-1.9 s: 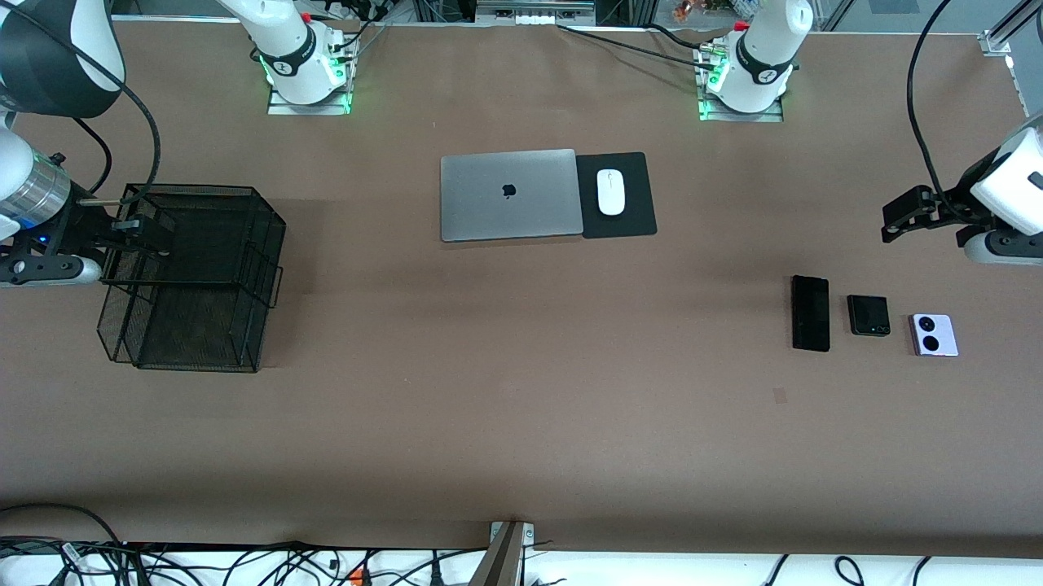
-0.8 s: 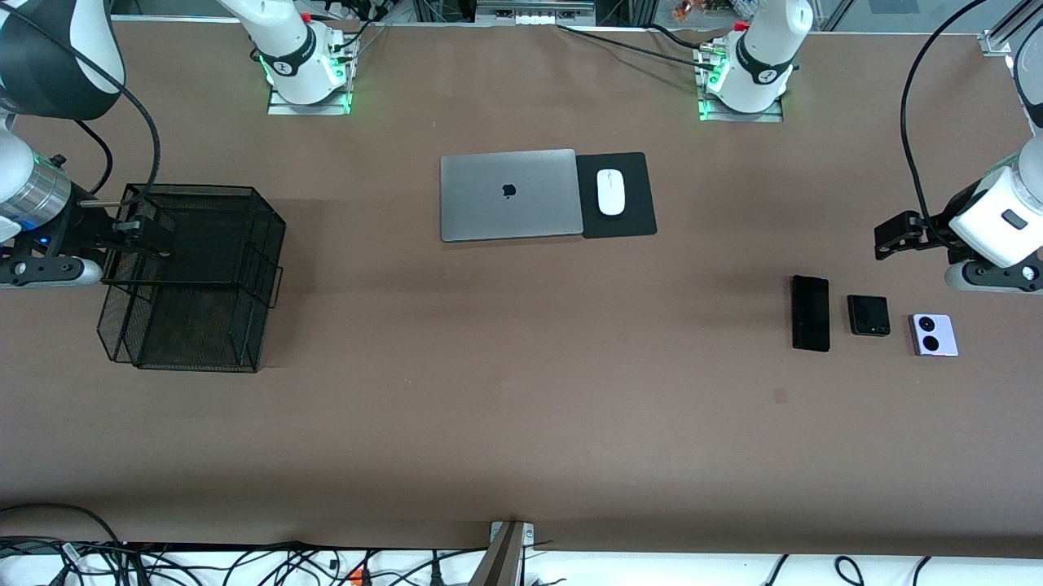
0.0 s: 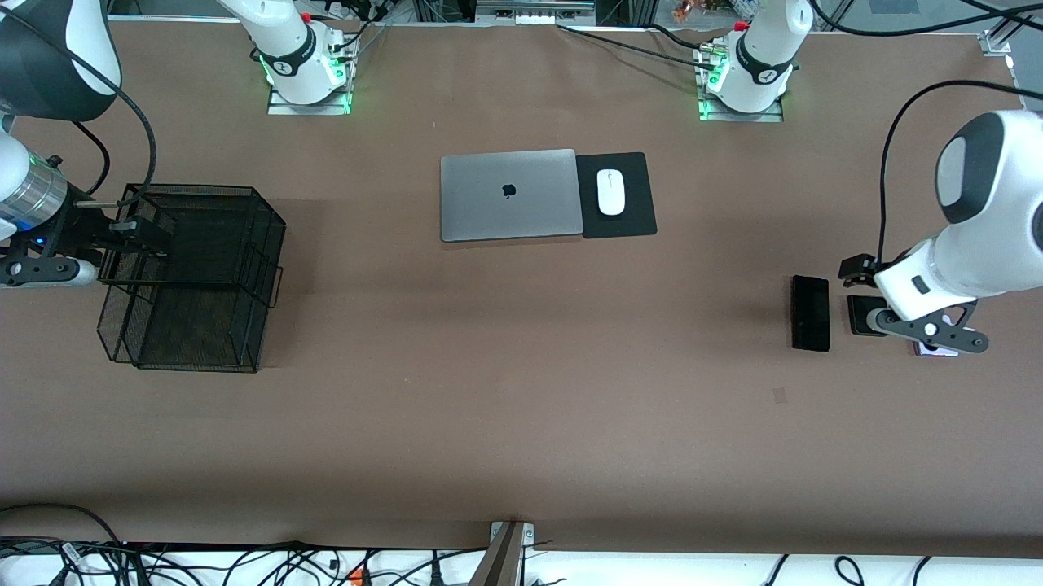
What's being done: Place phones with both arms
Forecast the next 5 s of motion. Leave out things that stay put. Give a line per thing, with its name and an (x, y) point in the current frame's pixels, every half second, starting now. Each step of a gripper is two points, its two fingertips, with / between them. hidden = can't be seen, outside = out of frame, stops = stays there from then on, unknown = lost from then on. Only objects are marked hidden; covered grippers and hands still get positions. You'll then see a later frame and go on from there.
robot's left gripper: (848, 282)/(908, 297) (837, 311)/(891, 323) (820, 307)/(868, 314) (792, 304)/(836, 311) (786, 308)/(828, 314) (786, 311)/(828, 317) (793, 314)/(835, 320) (792, 315)/(834, 321) (795, 317)/(830, 322) (793, 320)/(828, 324) (792, 329)/(829, 333)

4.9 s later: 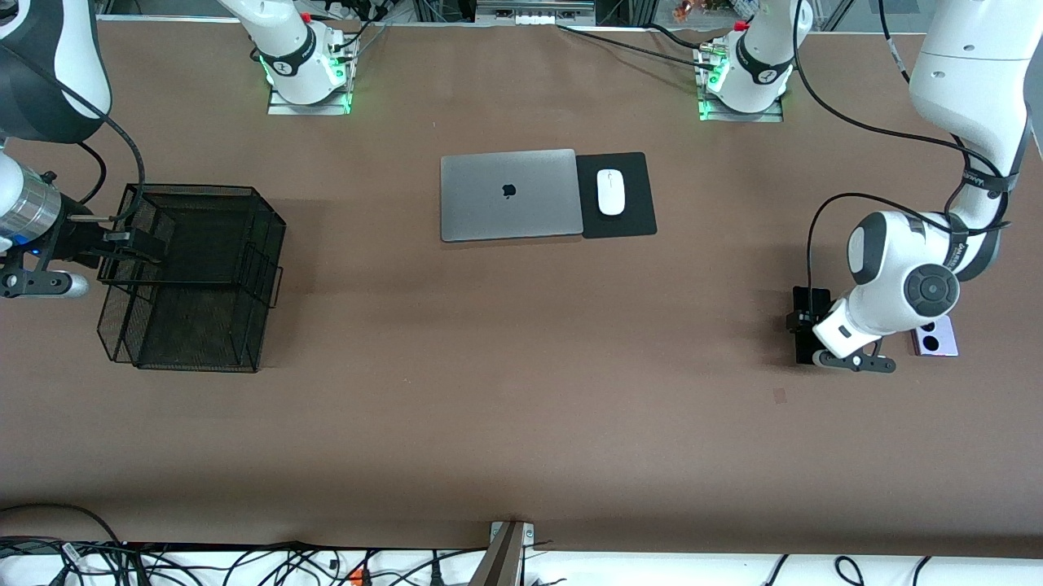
long black smartphone: (813, 326) (767, 333) (667, 325) (601, 321) (536, 317) (500, 318) (487, 322) stops
robot's left gripper: (793, 328)/(829, 332) (749, 338)/(787, 338) (644, 330)/(681, 328) (572, 323)/(608, 320) (509, 321)/(545, 319) (470, 316)/(505, 316) (471, 333)/(506, 332) (469, 335)/(503, 333) (459, 331)/(500, 325) (479, 341)/(523, 331) (555, 341)/(604, 339)

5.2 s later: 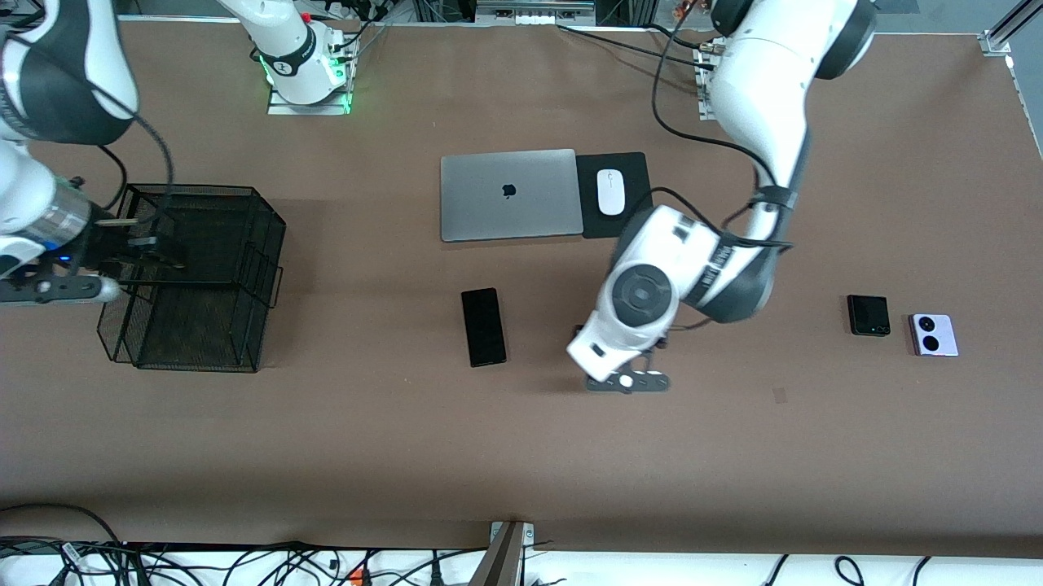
long black smartphone: (484, 327) (484, 327) (484, 327) (484, 327) (484, 327) (484, 327) (484, 327) (484, 327) (472, 336) (427, 339) (280, 313)
robot's left gripper: (589, 343)/(638, 343) (688, 343)/(740, 352) (764, 338)/(814, 354) (816, 334)/(866, 354) (853, 334)/(904, 350) (842, 331)/(889, 342) (861, 323)/(908, 329) (858, 317)/(903, 322) (857, 318)/(900, 321) (854, 320)/(897, 321) (848, 321)/(890, 322)
robot's right gripper: (121, 273)/(182, 271) (270, 297)/(324, 286) (392, 332)/(438, 325) (445, 340)/(489, 336) (459, 336)/(502, 330) (460, 335)/(502, 327) (462, 332)/(504, 324) (465, 329)/(506, 321) (465, 331)/(499, 324) (415, 349)/(453, 345) (229, 336)/(275, 338)

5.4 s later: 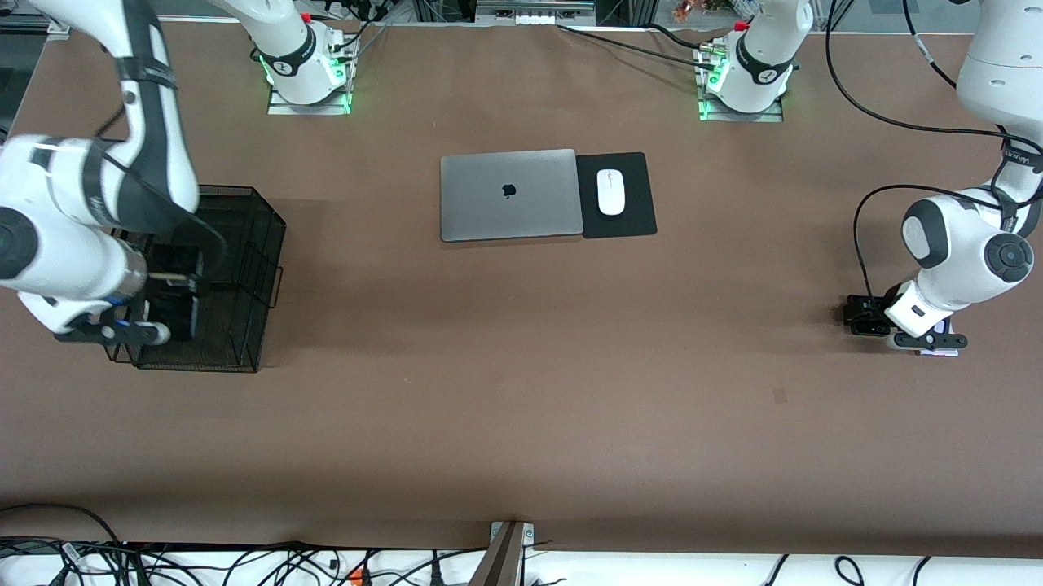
long black smartphone: (171, 293) (164, 261) (157, 245) (152, 245) (148, 247) (150, 246) (158, 243) stops
small black folded phone: (869, 316) (868, 316) (870, 320) (877, 328) (887, 337) (879, 348) (846, 355) (772, 346) (688, 338) hidden hidden
robot's left gripper: (847, 321)/(889, 321) (845, 320)/(886, 321) (848, 322)/(882, 322) (849, 327)/(884, 328) (867, 342)/(906, 345) (893, 354)/(939, 359) (822, 359)/(869, 363) (754, 351)/(799, 353) (668, 345)/(709, 343) (586, 338)/(625, 333) (526, 319)/(564, 315)
robot's right gripper: (153, 290)/(199, 293) (146, 248)/(189, 252) (139, 239)/(181, 245) (138, 239)/(179, 246) (134, 241)/(175, 248) (135, 239)/(175, 246) (139, 235)/(179, 241) (142, 236)/(182, 240) (137, 236)/(177, 240) (123, 247)/(173, 252) (103, 261)/(159, 265)

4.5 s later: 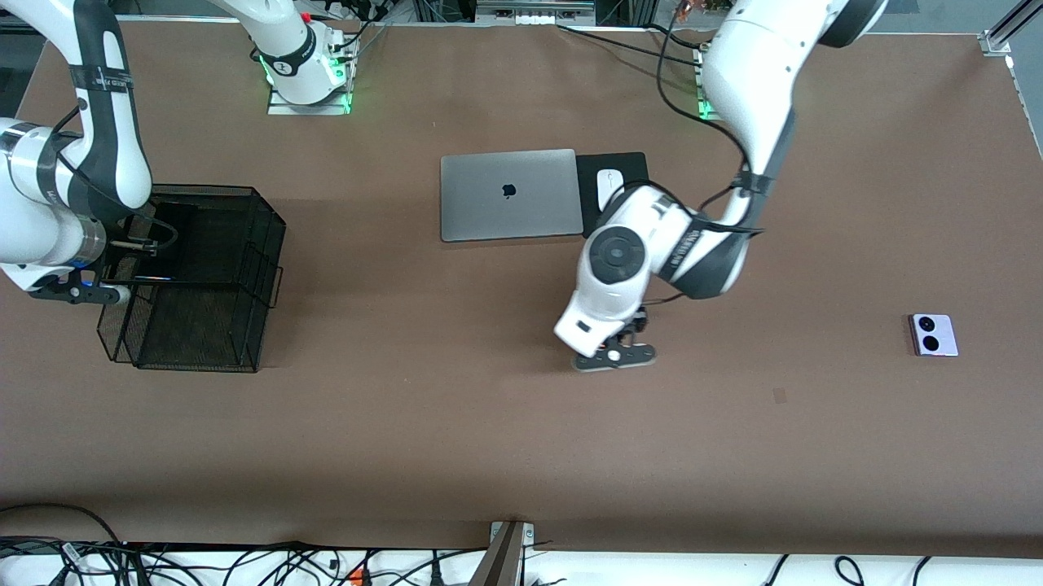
robot's left gripper: (581, 337)/(620, 333) (524, 318)/(561, 314) (485, 304)/(521, 304) (469, 303)/(504, 305) (466, 306)/(503, 307) (468, 313)/(510, 312) (517, 318)/(565, 317) (603, 324)/(653, 327) (702, 325)/(755, 333) (799, 334)/(855, 341) (867, 336)/(924, 345)
robot's right gripper: (122, 248)/(172, 253) (102, 262)/(159, 265) (139, 278)/(193, 280) (171, 285)/(224, 290) (171, 286)/(224, 291) (176, 286)/(229, 291) (244, 290)/(296, 298) (396, 320)/(444, 328) (460, 324)/(503, 334) (468, 323)/(510, 327) (467, 315)/(509, 315)

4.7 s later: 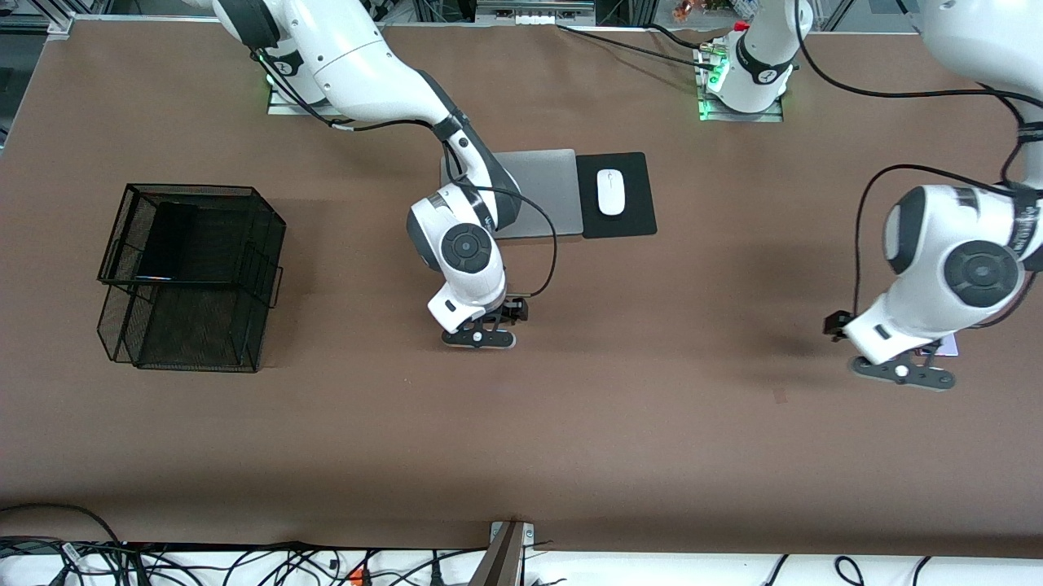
small black folded phone: (486, 303) (486, 303) (486, 303) (486, 303) hidden hidden (213, 250) (212, 241) stops
robot's left gripper: (834, 336)/(890, 345) (899, 333)/(956, 339) (946, 327)/(1002, 331) (940, 326)/(993, 334) (927, 334)/(974, 335) (922, 341)/(968, 340) (920, 341)/(966, 343) (915, 339)/(961, 342) (910, 341)/(956, 344) stops
robot's right gripper: (468, 319)/(511, 321) (462, 312)/(504, 312) (463, 311)/(504, 311) (464, 314)/(499, 314) (332, 322)/(374, 324) (217, 306)/(261, 307) (194, 252)/(233, 256) stops

